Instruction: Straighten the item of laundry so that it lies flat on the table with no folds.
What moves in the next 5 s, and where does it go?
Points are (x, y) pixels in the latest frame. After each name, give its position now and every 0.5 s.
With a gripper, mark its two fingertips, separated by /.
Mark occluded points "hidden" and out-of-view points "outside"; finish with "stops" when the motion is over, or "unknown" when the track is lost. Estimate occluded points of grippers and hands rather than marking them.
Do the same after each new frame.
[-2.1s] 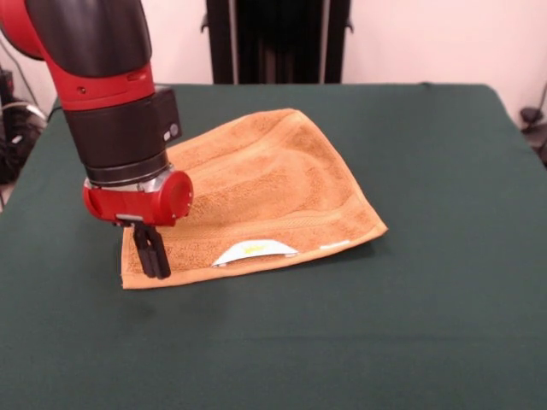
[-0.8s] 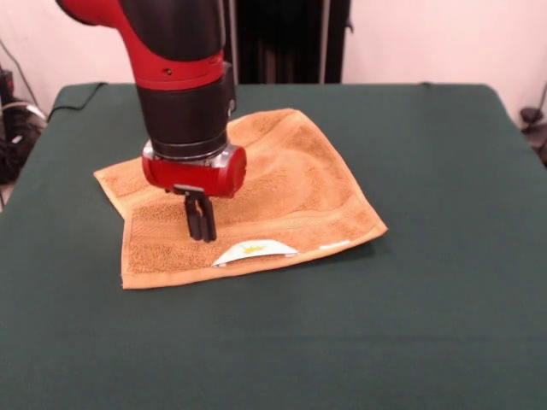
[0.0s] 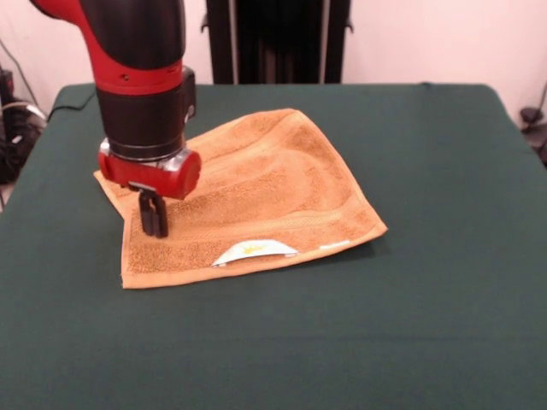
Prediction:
orange towel: (238, 200) (238, 200) (237, 201) (235, 203) (233, 207) (231, 215) (229, 225) (228, 235) (229, 244) (230, 248) (232, 249)
gripper: (157, 233)/(157, 233) (149, 245)/(149, 245) (146, 252)/(146, 252) (144, 255)/(144, 255) (139, 266)/(139, 266) (136, 284)/(136, 284) (139, 304)/(139, 304) (148, 325)/(148, 325) (165, 340)/(165, 340) (175, 346)/(175, 346) (218, 344)/(186, 347)

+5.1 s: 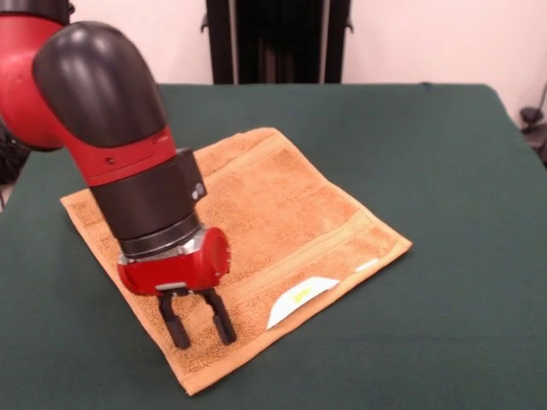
gripper: (227, 342)/(194, 345) (220, 326)/(185, 327) (209, 237)/(174, 239) (180, 187)/(142, 189) (164, 179)/(126, 179) (132, 181)/(95, 180) (117, 178)/(80, 175) (103, 180)/(66, 176) (90, 179)/(53, 174) (88, 182)/(51, 177) (106, 185)/(72, 181)

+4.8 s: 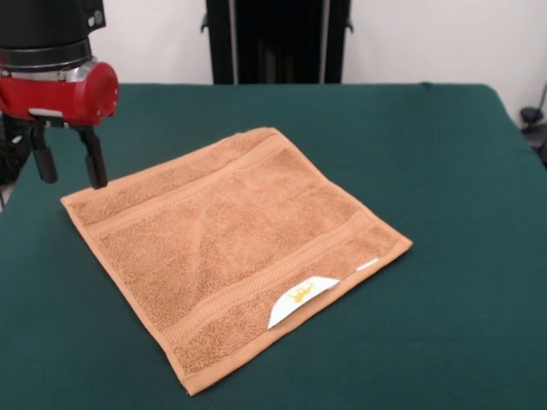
gripper: (95, 184)/(60, 179) (122, 185)/(89, 181) (127, 184)/(98, 178) (125, 195)/(99, 187) (129, 201)/(105, 192) (132, 206)/(108, 196) (122, 212)/(98, 201) (137, 227)/(115, 216) (142, 232)/(121, 221) (140, 233)/(119, 221) (139, 233)/(115, 223)

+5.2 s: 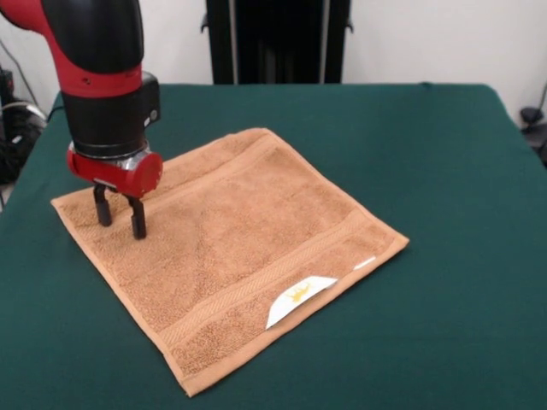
orange towel: (227, 250) (220, 252) (201, 257) (191, 260) stops
gripper: (135, 234)/(111, 225) (126, 242)/(100, 232) (103, 256)/(77, 247) (92, 262)/(65, 253) (82, 257)/(82, 257) (84, 254)/(84, 254) (92, 257)/(74, 251) (97, 259)/(69, 249) (96, 243)/(66, 232) (110, 184)/(78, 174) (121, 162)/(89, 153)

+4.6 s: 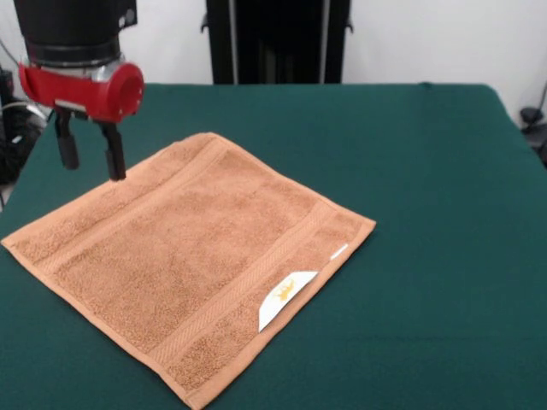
gripper: (113, 175)/(80, 166) (127, 163)/(97, 155) (150, 164)/(124, 156) (184, 168)/(158, 159) (182, 166)/(160, 155) (151, 152)/(132, 140) (146, 133)/(128, 121) (166, 130)/(149, 118) (190, 132)/(173, 120) (195, 137)/(181, 125) (189, 144)/(175, 131)

